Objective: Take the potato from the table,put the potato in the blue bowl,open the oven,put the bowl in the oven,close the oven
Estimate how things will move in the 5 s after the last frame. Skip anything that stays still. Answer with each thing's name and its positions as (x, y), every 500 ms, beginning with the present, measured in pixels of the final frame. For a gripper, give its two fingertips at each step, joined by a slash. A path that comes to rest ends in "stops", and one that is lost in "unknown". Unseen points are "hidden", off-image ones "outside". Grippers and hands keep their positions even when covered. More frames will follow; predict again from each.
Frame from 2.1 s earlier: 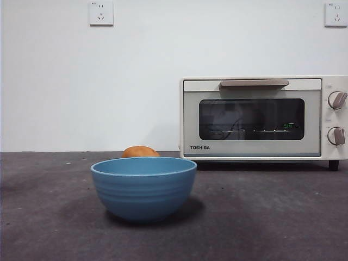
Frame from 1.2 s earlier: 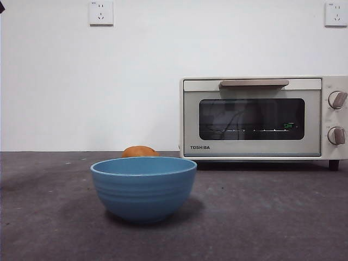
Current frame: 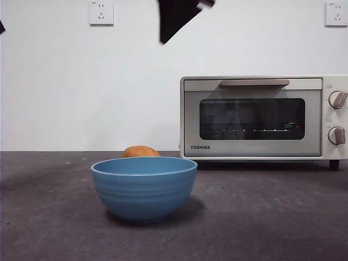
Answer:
brown potato: (140, 157) (140, 157) (140, 157) (140, 157) (139, 157) (137, 129) (137, 93) hidden hidden (216, 40) (162, 120)
left gripper: (1, 33)/(5, 30) (1, 60)/(4, 57) (1, 61)/(3, 60) (19, 56)/(26, 53) (25, 54)/(34, 50) (26, 53)/(34, 50) (20, 47)/(27, 44) (5, 32)/(11, 29) outside outside outside
right gripper: (161, 42)/(164, 44) (126, 75)/(130, 76) (106, 112)/(139, 111) (114, 150)/(148, 143) (120, 161)/(150, 152) (124, 128)/(149, 123) (123, 89)/(150, 86) outside outside (193, 41)/(233, 26) (137, 116)/(181, 112)

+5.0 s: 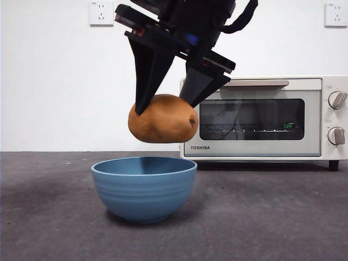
brown potato: (163, 119) (146, 152) (146, 178) stops
oven door with glass window: (252, 117) (252, 117) (252, 117) (252, 117) (252, 117) (252, 117) (253, 118) (256, 119) (262, 132) (269, 161) (269, 162)
left gripper: outside outside outside (103, 29)/(106, 26) (203, 18)/(207, 16) (232, 70)/(235, 67) (236, 81)/(239, 79) (244, 86)/(247, 84) (266, 114)/(270, 112) (272, 157)/(276, 156) (287, 149)/(291, 147)
right gripper: (138, 114)/(182, 110) (120, 146)/(166, 142) (137, 71)/(198, 83) outside outside outside outside outside outside outside outside

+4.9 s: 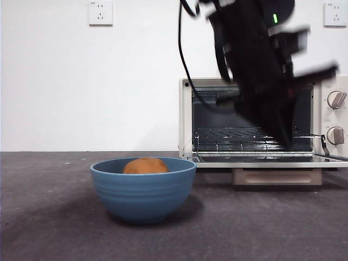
brown potato: (146, 179) (146, 179) (146, 179) (146, 179) (146, 179) (145, 179) (159, 163) (210, 121) (251, 114) (271, 111) hidden
blue bowl: (144, 189) (144, 189) (144, 189) (144, 189) (144, 189) (144, 189) (162, 172) (213, 126) (252, 120) (272, 117) (275, 119)
right gripper: outside outside outside (212, 0)/(245, 7) (178, 107)/(214, 118) (179, 165)/(205, 170) (204, 160)/(208, 165) (245, 118)/(248, 124) (280, 114)/(283, 120) (298, 113)/(301, 118) (290, 110)/(306, 117)

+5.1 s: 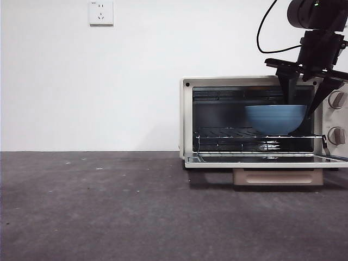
blue bowl: (276, 119) (276, 119) (276, 119) (276, 119) (276, 119) (276, 119) (276, 119) (276, 119) (275, 114) (269, 112) (264, 115)
oven door with glass window: (269, 162) (269, 162) (269, 162) (269, 162) (269, 162) (269, 162) (269, 161) (269, 160) (267, 144) (259, 124) (254, 118)
left gripper: outside outside outside (161, 49)/(165, 46) (166, 120)/(170, 116) (159, 169)/(161, 167) (179, 186)/(181, 184) (188, 182)/(190, 179) (198, 161)/(201, 159) (206, 129)/(208, 127) (203, 105)/(204, 103)
right gripper: (289, 109)/(307, 117) (292, 80)/(314, 85) (310, 1)/(334, 7) outside outside outside outside outside outside outside outside

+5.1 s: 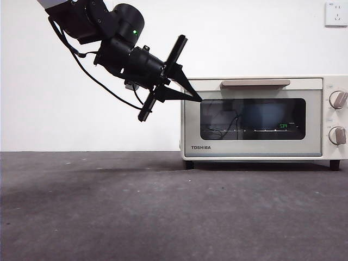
left gripper: (201, 102)/(202, 99) (205, 64)/(206, 63) (192, 3)/(194, 1) outside outside outside outside outside outside outside outside

